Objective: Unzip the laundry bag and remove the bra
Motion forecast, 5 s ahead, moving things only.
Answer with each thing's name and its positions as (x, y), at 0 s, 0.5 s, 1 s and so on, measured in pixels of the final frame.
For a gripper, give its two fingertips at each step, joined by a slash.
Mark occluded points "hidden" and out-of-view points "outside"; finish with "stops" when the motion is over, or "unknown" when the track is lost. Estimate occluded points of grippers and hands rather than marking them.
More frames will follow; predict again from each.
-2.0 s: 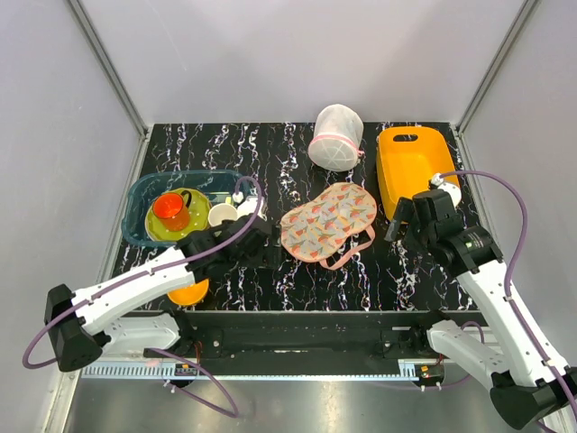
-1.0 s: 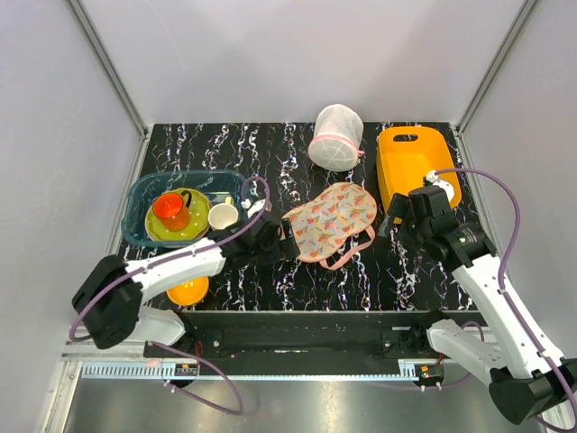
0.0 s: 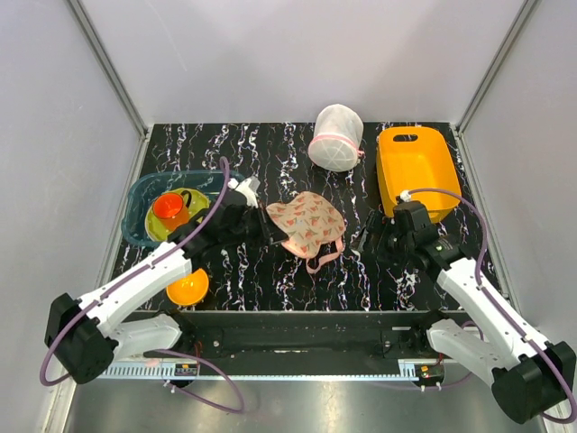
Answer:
pink floral laundry bag: (308, 224) (318, 241) (319, 258) (318, 258) (316, 261) (314, 261) (312, 254) (309, 248) (308, 241) (313, 238) (318, 235)
robot's left gripper: (287, 237)/(287, 237) (296, 271)/(320, 271) (277, 229)/(305, 227) (303, 260)/(303, 260) (286, 242)/(286, 242) (273, 284)/(301, 277) (278, 291)/(305, 285) (289, 287)/(314, 279) (281, 278)/(299, 264) (293, 272)/(306, 260) (307, 231)/(308, 231)
robot's right gripper: (352, 245)/(377, 256) (351, 245)/(376, 256) (359, 248)/(385, 260) (360, 251)/(387, 262) (353, 265)/(378, 279) (348, 272)/(370, 288) (344, 279)/(352, 286) (344, 267)/(344, 267) (343, 256)/(343, 256) (342, 253)/(342, 253) (343, 230)/(359, 247)

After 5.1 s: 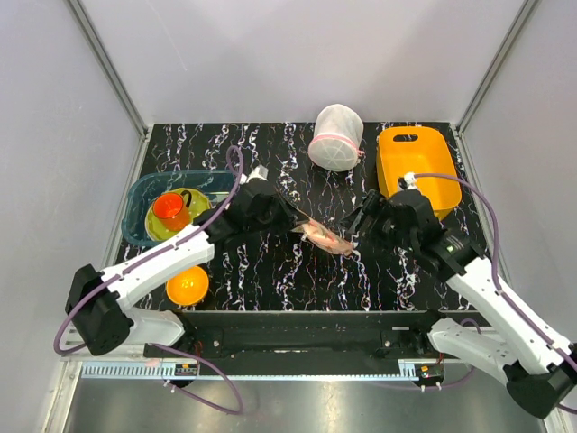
pink floral laundry bag: (319, 234) (310, 235) (312, 237) (315, 238) (317, 240) (316, 239) (315, 236) (314, 233) (311, 228) (297, 228) (295, 238)
robot's left gripper: (306, 218)/(306, 218) (301, 222)/(301, 222) (309, 230)/(309, 230) (305, 234)/(305, 234) (303, 237)/(304, 237) (297, 244)/(311, 236) (281, 253)/(303, 237) (278, 239)/(297, 221) (290, 222)/(291, 222) (279, 214)/(279, 214) (282, 214)/(282, 214)
robot's right gripper: (340, 223)/(362, 236) (325, 245)/(345, 249) (315, 255)/(326, 258) (331, 246)/(348, 263) (323, 249)/(334, 271) (335, 244)/(335, 244) (337, 243)/(337, 243) (337, 246)/(337, 246) (338, 248)/(338, 253) (334, 225)/(347, 241) (333, 249)/(351, 260)

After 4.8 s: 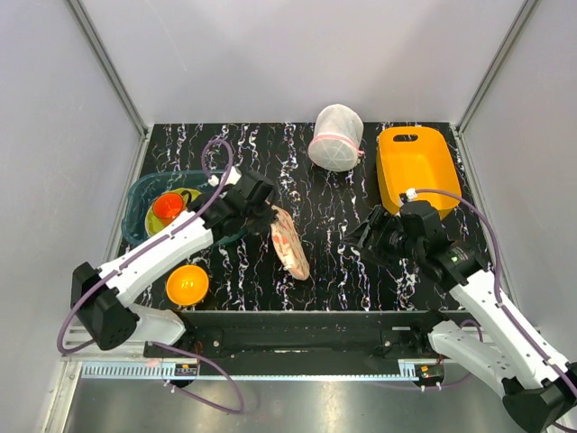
pink floral laundry bag: (287, 241) (309, 234) (303, 235) (307, 224) (313, 228) (316, 232) (313, 237) stops
robot's left gripper: (275, 219)/(275, 218) (294, 210)/(294, 210) (285, 211)/(285, 211) (300, 196)/(301, 196) (304, 204)/(305, 204) (304, 204)/(304, 204) (297, 211)/(298, 211) (296, 212)/(297, 212) stops
robot's right gripper: (343, 240)/(360, 253) (307, 259)/(327, 267) (302, 251)/(316, 257) (319, 251)/(339, 255) (329, 244)/(345, 247) (327, 246)/(344, 248) (351, 247)/(355, 248) (315, 255)/(330, 257) (313, 262)/(326, 266) (311, 258)/(322, 262) (319, 256)/(325, 259)

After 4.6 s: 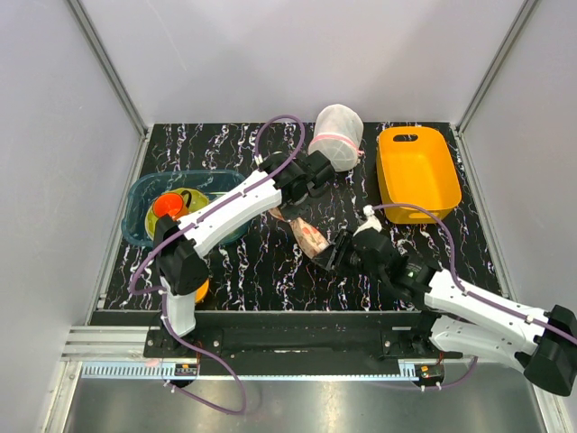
pink floral laundry bag: (309, 237) (310, 237) (312, 237) (312, 235) (312, 233) (310, 236) (311, 235) (312, 231) (312, 226) (310, 224) (307, 226)
robot's left gripper: (294, 216)/(295, 215) (295, 216)/(296, 216) (295, 218)/(295, 218) (295, 211)/(296, 211) (285, 216)/(316, 206) (285, 277)/(313, 265) (305, 269)/(328, 251) (306, 244)/(306, 244) (311, 229)/(315, 227) (270, 233)/(297, 221) (269, 264)/(293, 245)
robot's right gripper: (314, 258)/(323, 262) (319, 256)/(325, 259) (328, 255)/(328, 255) (331, 278)/(331, 278) (322, 272)/(322, 272) (320, 275)/(320, 275) (319, 273)/(319, 273) (326, 277)/(326, 277) (322, 277)/(322, 277) (293, 266)/(293, 266) (289, 267)/(289, 267)

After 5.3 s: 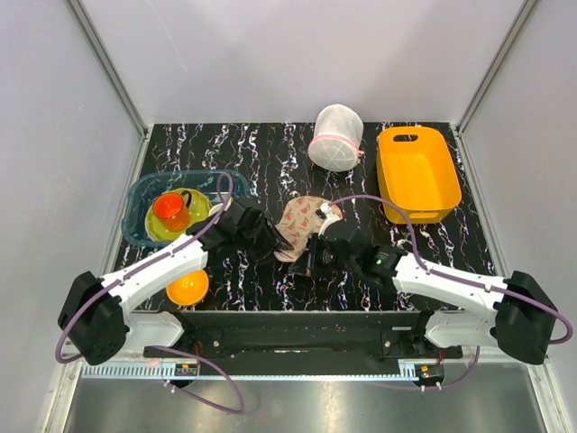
pink floral laundry bag: (306, 227) (314, 241) (322, 254) (330, 264) (332, 265) (330, 260) (319, 249) (314, 250) (317, 250) (318, 249) (312, 244)
robot's left gripper: (283, 254)/(292, 247) (289, 245)/(290, 245) (304, 228)/(310, 225) (272, 232)/(300, 221) (281, 264)/(303, 246) (296, 248)/(296, 248) (287, 216)/(287, 215) (271, 218)/(296, 204) (281, 273)/(305, 257) (312, 259)/(313, 258) (297, 241)/(297, 240)
robot's right gripper: (291, 269)/(291, 269) (326, 280)/(326, 280) (310, 277)/(310, 277) (300, 278)/(300, 278) (296, 279)/(296, 279) (308, 285)/(308, 285) (331, 297)/(331, 297) (318, 293)/(318, 293) (311, 290)/(311, 290) (313, 290)/(313, 290) (332, 297)/(332, 297)

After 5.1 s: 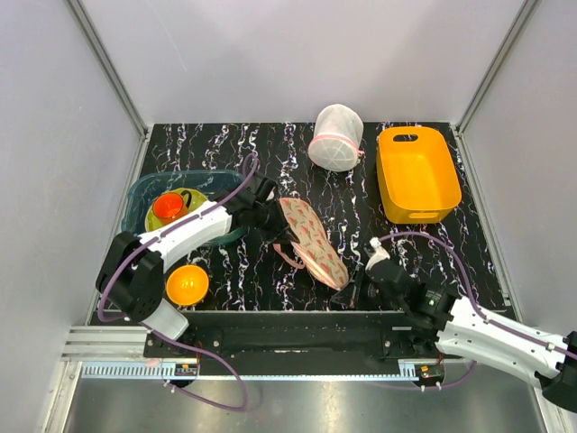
pink floral laundry bag: (311, 244) (314, 243) (328, 257) (327, 257) (326, 257) (313, 256) (292, 254) stops
robot's left gripper: (297, 240)/(297, 240) (304, 240)/(304, 240) (301, 266)/(322, 256) (271, 233)/(293, 218) (258, 233)/(281, 218) (261, 239)/(283, 225) (285, 262)/(307, 255) (264, 251)/(291, 246) (272, 243)/(294, 241) (286, 236)/(290, 236) (279, 239)/(297, 237)
robot's right gripper: (334, 299)/(334, 299) (334, 301)/(354, 303) (319, 272)/(344, 269) (302, 273)/(324, 267) (300, 260)/(300, 260) (307, 234)/(307, 234) (325, 256)/(325, 256) (326, 258)/(326, 258) stops

